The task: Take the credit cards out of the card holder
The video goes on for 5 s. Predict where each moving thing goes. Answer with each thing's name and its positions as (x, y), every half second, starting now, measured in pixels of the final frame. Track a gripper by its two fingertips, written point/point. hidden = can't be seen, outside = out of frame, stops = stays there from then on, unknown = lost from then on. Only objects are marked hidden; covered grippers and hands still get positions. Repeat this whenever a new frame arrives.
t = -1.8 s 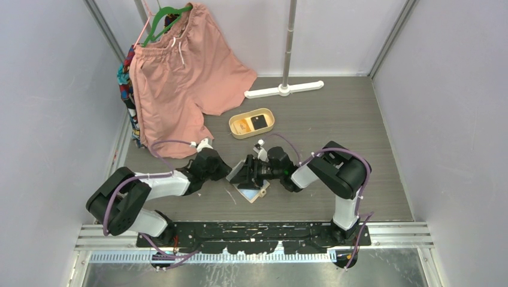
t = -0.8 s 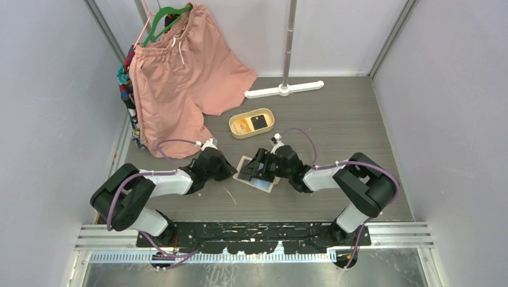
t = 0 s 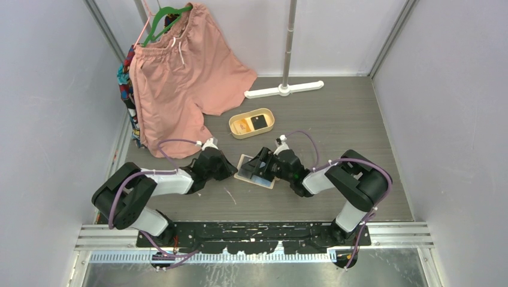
black credit card: (248, 168) (247, 168) (247, 168) (251, 170) (258, 173) (266, 165) (263, 131) (258, 112) (257, 115) stops
robot's right gripper: (243, 165)/(253, 171) (238, 165)/(245, 170) (238, 165)/(244, 171) (244, 165)/(251, 170) (255, 176)/(256, 177) (267, 175)/(267, 176) (256, 122)/(257, 122) (261, 116)/(262, 116) (258, 122)/(258, 122) stops

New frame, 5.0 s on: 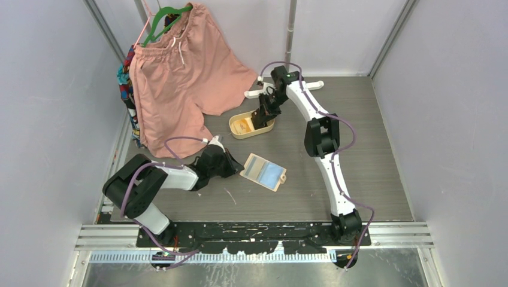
robot's right gripper: (258, 125)/(258, 125) (260, 125)/(264, 125) (260, 119)/(268, 119) (244, 117)/(261, 111) (253, 119)/(271, 114) (251, 124)/(269, 119) (249, 123)/(267, 118) (247, 126)/(265, 120) (246, 123)/(264, 118) (249, 121)/(267, 117) (250, 121)/(268, 117)

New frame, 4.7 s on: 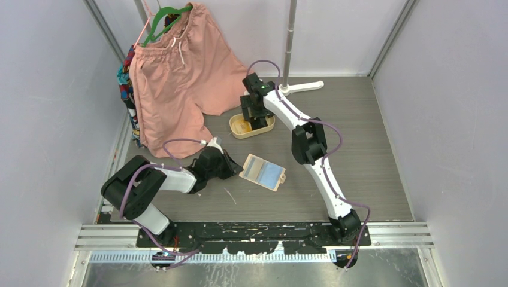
beige card holder with blue sleeves: (263, 172) (262, 173) (257, 177) (251, 180) (248, 181) (247, 182) (247, 182) (246, 183) (246, 188) (245, 192) (244, 192)
gold credit card with black stripe: (254, 168) (253, 169) (248, 173) (242, 178) (239, 179) (238, 179) (238, 179) (238, 180) (239, 183) stops
robot's left gripper: (241, 169)/(241, 169) (241, 169)/(241, 169) (236, 173)/(236, 173) (230, 179)/(230, 179) (227, 179)/(227, 179) stops
robot's right gripper: (250, 121)/(268, 117) (249, 120)/(267, 116) (246, 101)/(266, 102) (242, 159)/(257, 164) (226, 160)/(245, 157) (234, 174)/(253, 168) (236, 175)/(255, 168) (229, 172)/(248, 165) (234, 176)/(253, 169) (237, 181)/(256, 174) (236, 175)/(258, 169)

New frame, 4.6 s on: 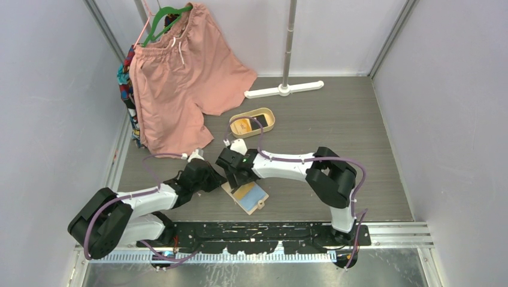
beige card holder with blue sleeves: (245, 193) (244, 191) (243, 190) (243, 190) (244, 193) (245, 199) (241, 206) (239, 205) (237, 203) stops
gold credit card with black stripe: (239, 186) (238, 185) (237, 184) (237, 184) (238, 186) (241, 191) (238, 196) (236, 195) (234, 194) stops
robot's left gripper: (225, 179)/(225, 179) (224, 178)/(224, 178) (212, 177)/(212, 177) (213, 173)/(228, 166) (235, 173)/(244, 172) (239, 180)/(242, 179) (241, 183)/(241, 183) (235, 174)/(235, 174) (220, 165)/(220, 165) (210, 165)/(213, 164) (207, 166)/(211, 164)
robot's right gripper: (238, 182)/(257, 175) (236, 169)/(258, 167) (226, 170)/(243, 173) (240, 176)/(260, 180) (264, 191)/(280, 192) (256, 197)/(262, 198) (253, 196)/(253, 196) (248, 181)/(248, 181) (243, 166)/(257, 167) (237, 206)/(252, 200) (238, 219)/(250, 214)

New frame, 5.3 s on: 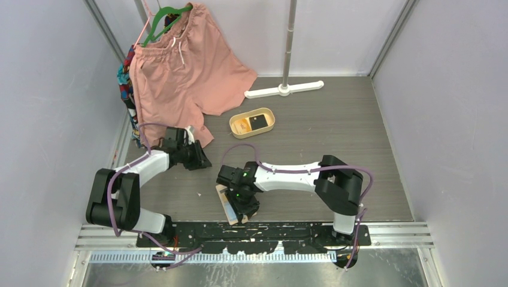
beige card holder with blue sleeves: (236, 201) (237, 202) (238, 194) (244, 187) (248, 182) (248, 182) (249, 182) (249, 181) (248, 181) stops
gold credit card with black stripe: (231, 193) (229, 195) (229, 193) (235, 187) (240, 182) (240, 182) (241, 182) (241, 181) (239, 180) stops
robot's left gripper: (207, 166)/(211, 164) (207, 166)/(210, 165) (210, 167)/(215, 165) (219, 184)/(223, 180) (224, 184)/(228, 180) (230, 183)/(232, 180) (231, 183)/(232, 182) (232, 184)/(232, 184) (227, 182)/(227, 182) stops
robot's right gripper: (240, 221)/(247, 218) (249, 217)/(249, 217) (256, 188)/(257, 188) (265, 173)/(265, 173) (264, 174)/(265, 173) (264, 174)/(265, 173) (264, 174)/(265, 173) (263, 171)/(268, 167) (244, 135)/(262, 129) (233, 162)/(248, 168) (230, 166)/(243, 174)

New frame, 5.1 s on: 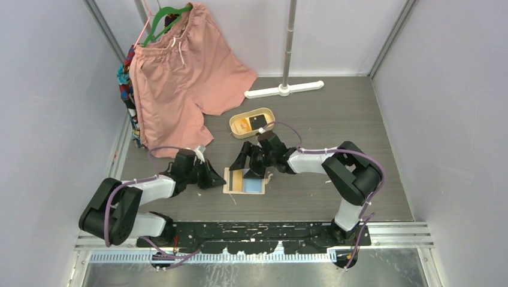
robot's right gripper: (230, 169)/(243, 176) (228, 173)/(242, 179) (230, 173)/(244, 179) (229, 173)/(245, 179) (228, 173)/(242, 178) (229, 175)/(241, 180) (227, 176)/(238, 180) (223, 174)/(234, 179) (225, 177)/(236, 181) (236, 181)/(244, 183) (244, 185)/(246, 186)

